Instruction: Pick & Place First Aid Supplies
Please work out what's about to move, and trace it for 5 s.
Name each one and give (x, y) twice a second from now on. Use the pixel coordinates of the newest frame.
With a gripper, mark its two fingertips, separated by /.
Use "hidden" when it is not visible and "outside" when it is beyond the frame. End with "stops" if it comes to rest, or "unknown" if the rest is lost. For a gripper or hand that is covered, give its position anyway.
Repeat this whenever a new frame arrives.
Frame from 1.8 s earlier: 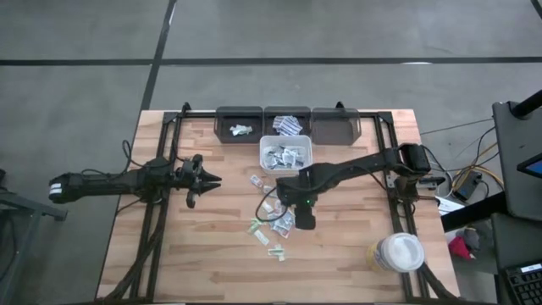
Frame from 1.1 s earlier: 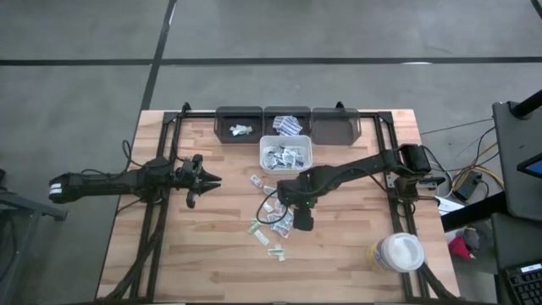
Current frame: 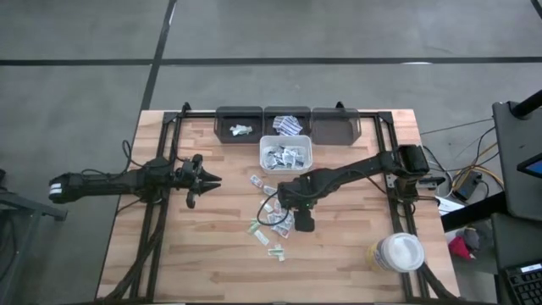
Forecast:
red and white packet: hidden hidden (300, 218) (302, 214) hidden hidden hidden (329, 129) stops
robot's right gripper: (296, 217)/(295, 209) (297, 219)/(298, 212) (300, 213)/(300, 212) (309, 212)/(309, 212) (272, 174)/(272, 174) (312, 114)/(312, 114) (337, 114)/(337, 114) (335, 123)/(335, 123) (332, 125)/(335, 123) (323, 130)/(327, 128) (302, 150)/(304, 148)

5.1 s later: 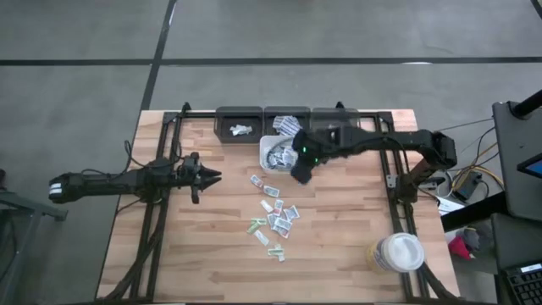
robot's right gripper: (299, 159)/(301, 157) (300, 189)/(300, 187) (295, 201)/(295, 198) (294, 210)/(293, 203) (292, 213)/(291, 206) (291, 213)/(290, 206) (291, 212)/(290, 206) (292, 209)/(292, 208) (294, 209)/(293, 208) stops

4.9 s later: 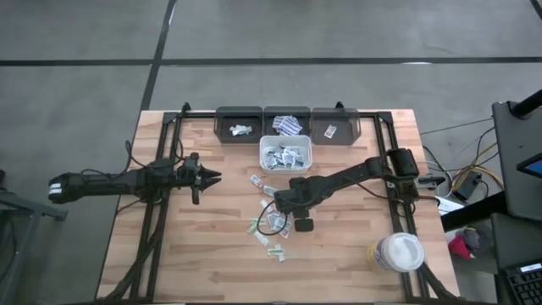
blue and white packet: (293, 213) (297, 210) (298, 189) (298, 162) (295, 160) hidden hidden hidden (293, 158) stops
robot's right gripper: (296, 212)/(295, 207) (300, 207)/(300, 207) (280, 179)/(280, 179) (288, 149)/(288, 149) (291, 154)/(291, 154) (292, 153)/(294, 147) (283, 188)/(284, 180) (287, 212)/(288, 205) (283, 222)/(283, 215) (286, 221)/(286, 215) (288, 217)/(289, 215)

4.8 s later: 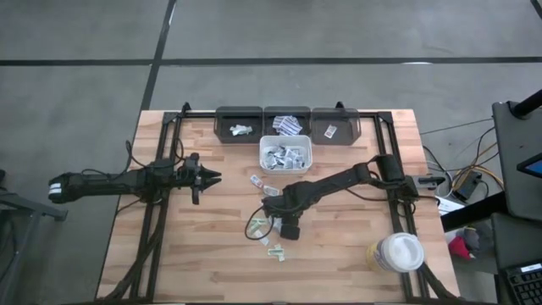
red and white packet: (284, 224) (284, 223) (287, 220) (287, 220) (288, 220) (288, 220) (288, 220) (290, 218) (295, 217) (302, 213) hidden
blue and white packet: (274, 220) (276, 219) (282, 214) stops
robot's right gripper: (288, 219)/(288, 214) (290, 216)/(290, 216) (298, 214)/(298, 214) (298, 218)/(298, 218) (298, 218)/(298, 218) (297, 220)/(297, 216) (299, 220)/(299, 217) (300, 218)/(300, 218) (304, 217)/(304, 217) (314, 211)/(314, 211) (336, 169)/(336, 169)

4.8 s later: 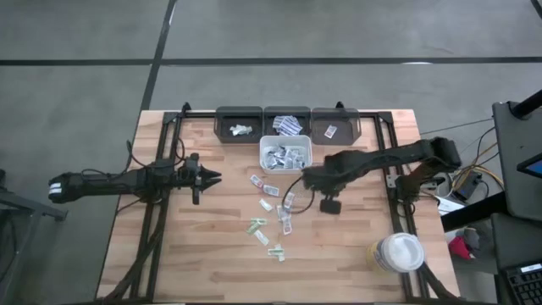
robot's right gripper: (325, 191)/(325, 191) (347, 139)/(347, 139) (346, 119)/(346, 119) (337, 118)/(337, 118) (339, 124)/(339, 124) (339, 127)/(339, 127) (339, 129)/(340, 127) (332, 132)/(333, 129) (320, 152)/(320, 149) (298, 179)/(301, 175) (287, 195)/(293, 192)

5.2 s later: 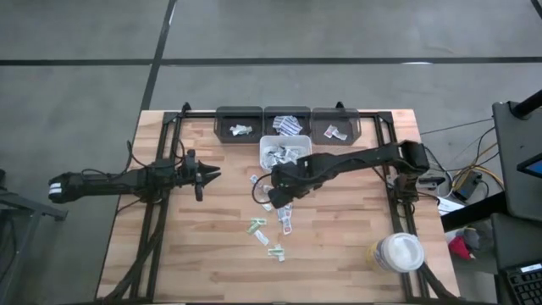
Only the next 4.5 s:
blue and white packet: (283, 212) (283, 212) (283, 212) (283, 212) (284, 211) (285, 211) (286, 211) (290, 208) (288, 202) hidden
robot's right gripper: (284, 198)/(290, 196) (282, 203)/(288, 201) (282, 199)/(287, 197) (287, 197)/(292, 196) (291, 197)/(292, 197) (286, 197)/(291, 195) (289, 198)/(295, 196) (292, 201)/(296, 200) (291, 197)/(291, 197) (279, 167)/(279, 167)

